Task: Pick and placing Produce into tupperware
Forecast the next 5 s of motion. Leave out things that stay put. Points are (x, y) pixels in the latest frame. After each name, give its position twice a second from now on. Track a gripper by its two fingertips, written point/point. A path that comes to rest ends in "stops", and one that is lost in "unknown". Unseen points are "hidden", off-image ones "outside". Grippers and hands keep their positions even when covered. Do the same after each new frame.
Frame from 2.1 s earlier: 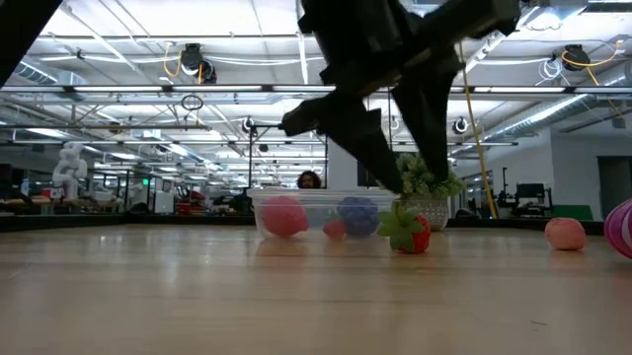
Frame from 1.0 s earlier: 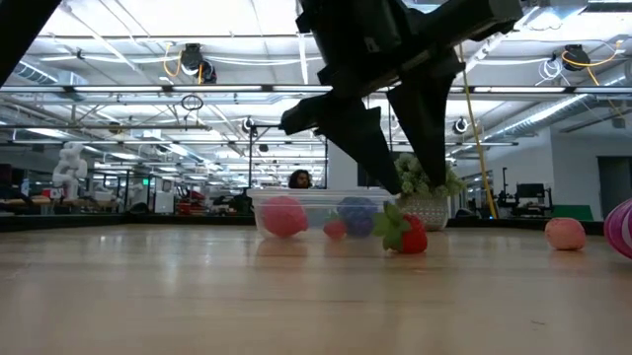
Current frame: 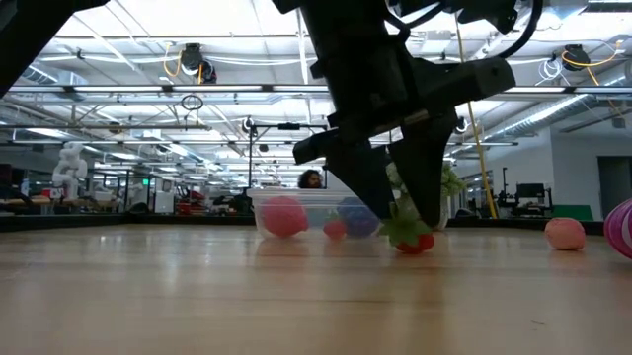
red toy strawberry with green leaves: (408, 232) (410, 231) (410, 226) (410, 222) (411, 217) (378, 195) (344, 173) (318, 161) (316, 191) (316, 200) (316, 209)
robot's left gripper: (397, 225)/(432, 222) (399, 224)/(434, 221) (400, 248)/(437, 248) (400, 245)/(435, 245) (409, 236)/(442, 232) (392, 144)/(421, 136) (320, 141)/(337, 145) (314, 174)/(329, 177) (317, 197)/(332, 200) (316, 199)/(331, 201) (301, 217)/(315, 221)

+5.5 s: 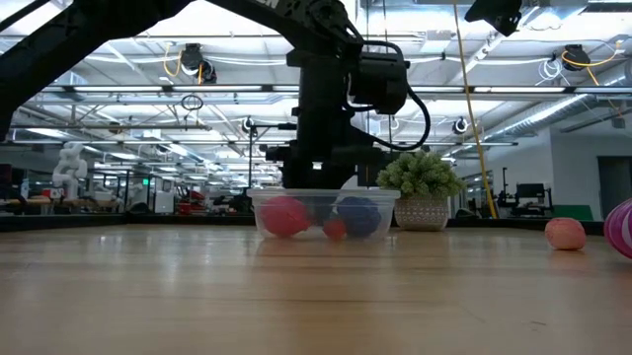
robot's left gripper: (306, 219)/(321, 224) (299, 217)/(319, 224) (306, 143)/(334, 138) outside (197, 11)/outside (196, 17)/(213, 7) (200, 22)/(213, 16) stops
robot's right gripper: (467, 17)/(467, 17) (467, 17)/(467, 17) (466, 17)/(466, 17) (467, 16)/(467, 16) (463, 69)/(463, 69) (455, 69)/(455, 69) (524, 29)/(524, 29) (599, 106)/(599, 106) (590, 131)/(590, 131) (564, 125)/(564, 125) (581, 114)/(557, 130)

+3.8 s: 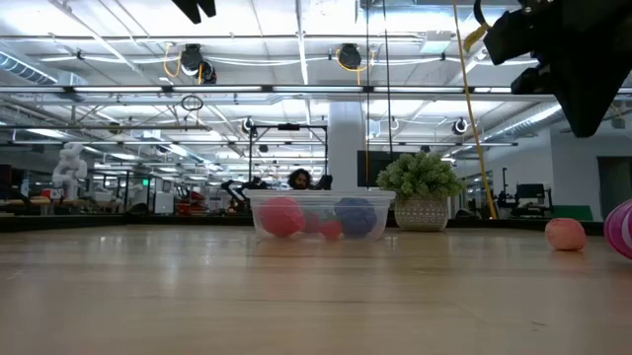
robot's right gripper: (592, 130)/(592, 130) (571, 127)/(571, 127) (576, 119)/(564, 127) (566, 103)/(537, 128) (592, 145)/(560, 167) (585, 176)/(555, 193) (593, 220)/(562, 230) (592, 234)/(560, 242) (588, 234)/(557, 242) (583, 233)/(553, 241) (576, 235)/(556, 240)

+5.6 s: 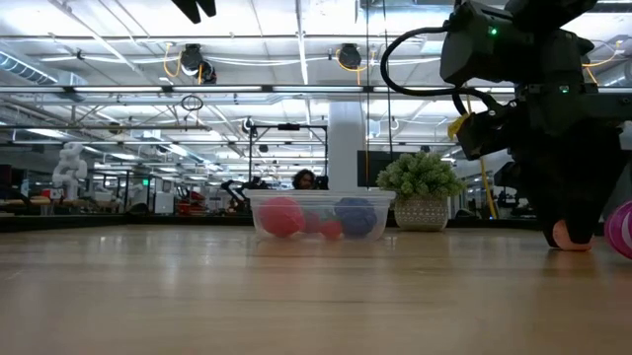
orange toy peach: (572, 234) (572, 234) (550, 196) (459, 105) (353, 75) (336, 127) (319, 179) (324, 191) (328, 202) (330, 211) (331, 214)
robot's left gripper: (200, 24)/(214, 18) (200, 24)/(214, 18) (200, 24)/(214, 18) (202, 25)/(214, 20) (205, 29)/(214, 28) (201, 29)/(211, 31) stops
robot's right gripper: (582, 236)/(563, 241) (582, 236)/(564, 241) (566, 207)/(553, 214) (462, 83)/(453, 101) (349, 74)/(345, 86) (330, 147)/(328, 153) (320, 180)/(319, 185) (318, 180)/(317, 184) (321, 185)/(320, 189) (326, 196)/(325, 200) (326, 195)/(324, 201)

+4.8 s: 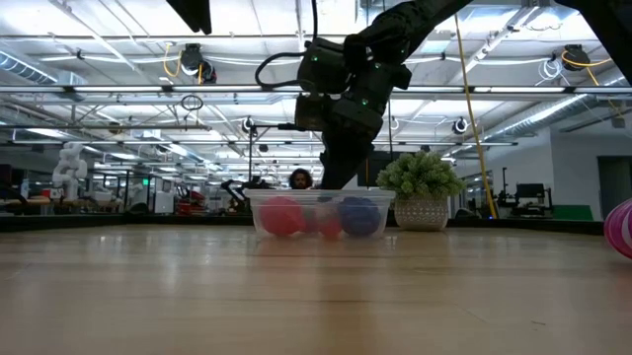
robot's right gripper: (326, 195)/(325, 201) (328, 174)/(325, 181) (474, 62)/(460, 86) (624, 116)/(601, 130) outside/(630, 168) (625, 173)/(625, 183) outside outside outside outside outside

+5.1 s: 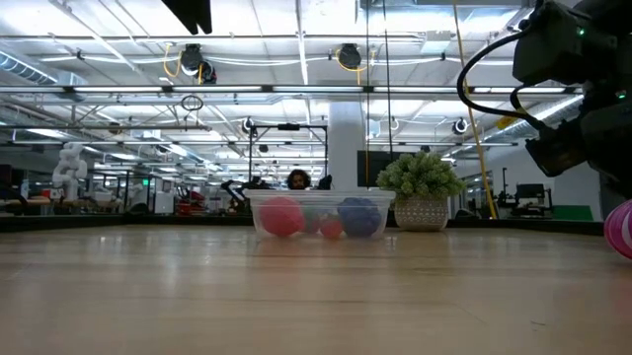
red toy strawberry with green leaves: hidden hidden hidden hidden hidden (374, 89) (359, 125) (341, 171) (338, 171) (329, 192) (317, 223)
robot's right gripper: outside outside outside outside (498, 113)/(497, 135) (382, 58)/(380, 75) (346, 151)/(346, 159) (336, 168)/(335, 175) (329, 165)/(327, 171) stops

